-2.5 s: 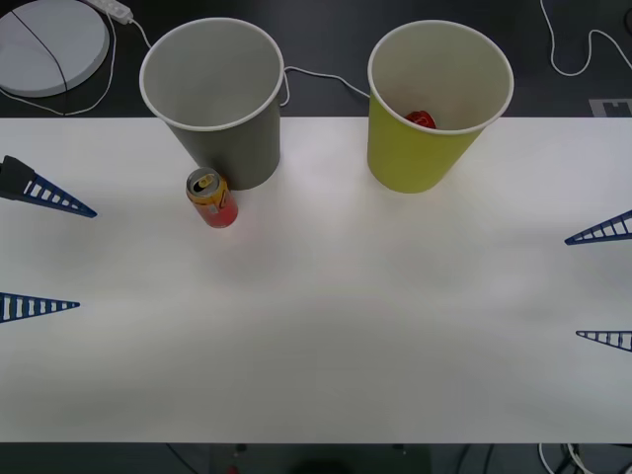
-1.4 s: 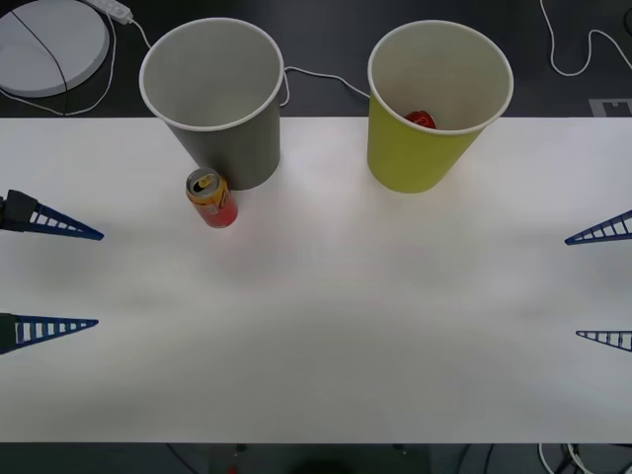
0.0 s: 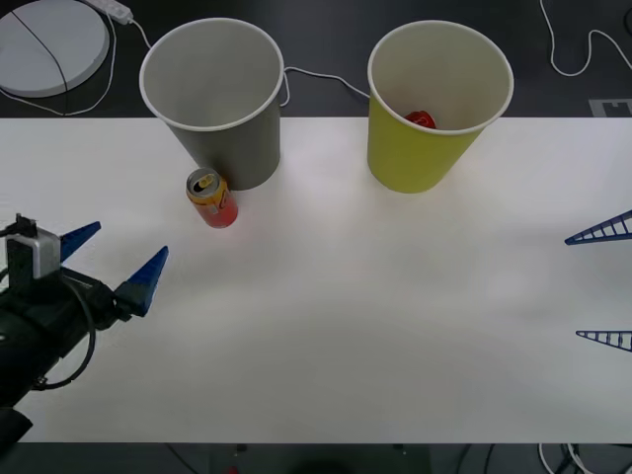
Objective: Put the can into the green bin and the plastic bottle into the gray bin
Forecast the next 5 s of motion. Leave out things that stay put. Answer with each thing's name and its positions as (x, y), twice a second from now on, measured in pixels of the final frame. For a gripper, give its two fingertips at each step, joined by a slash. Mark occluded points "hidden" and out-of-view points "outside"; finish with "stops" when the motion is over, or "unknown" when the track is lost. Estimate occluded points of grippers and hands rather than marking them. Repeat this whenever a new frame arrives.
orange and red soda can: (212, 199) (212, 199) (212, 199) (212, 199) (212, 199) (212, 199) (212, 199) (212, 199) (214, 199) (216, 199) (199, 209)
robot's left gripper: (165, 251)/(103, 227) (182, 257)/(120, 241) (200, 259)/(142, 241) (216, 247)/(159, 227) (233, 239)/(180, 219) (242, 228)/(189, 210) (246, 216)/(194, 198) (250, 206)/(198, 189) (249, 203)/(203, 188) (232, 197)/(220, 193) (220, 204)/(208, 200)

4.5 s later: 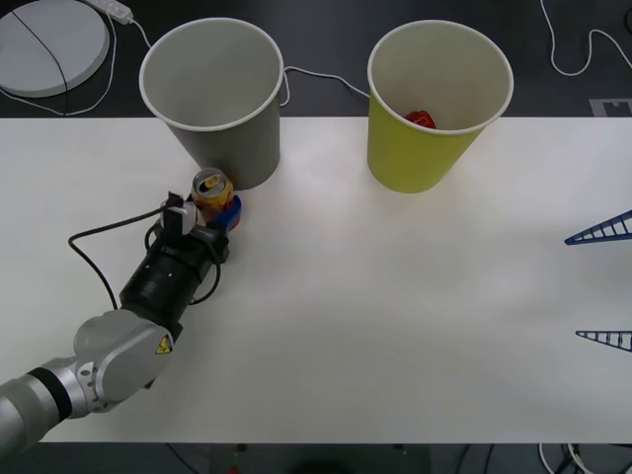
orange and red soda can: (216, 199) (198, 209) (171, 215) (143, 221) (116, 224) (95, 217) (99, 193) (134, 151) (215, 93) (319, 34) (419, 13)
robot's left gripper: (232, 197)/(220, 193) (218, 205)/(206, 201) (187, 210)/(175, 204) (166, 223)/(155, 216) (139, 234)/(130, 224) (119, 229)/(112, 216) (123, 211)/(118, 196) (156, 170)/(151, 155) (224, 107)/(218, 93) (330, 51)/(321, 39) (436, 21)/(423, 10)

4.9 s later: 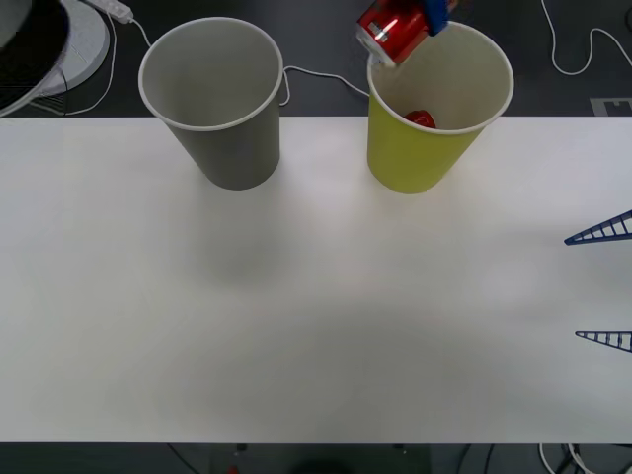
orange and red soda can: (413, 13) (458, 16) (462, 39) (455, 71) (438, 131) stops
robot's left gripper: (425, 23)/(412, 12) (475, 20)/(461, 10) (473, 44)/(460, 34) (496, 58)/(445, 21) (495, 41)/outside (432, 17)/outside (318, 56)/outside (195, 104)/(188, 38) (104, 148)/(102, 76) (59, 199)/(61, 123) (54, 246)/(64, 171)

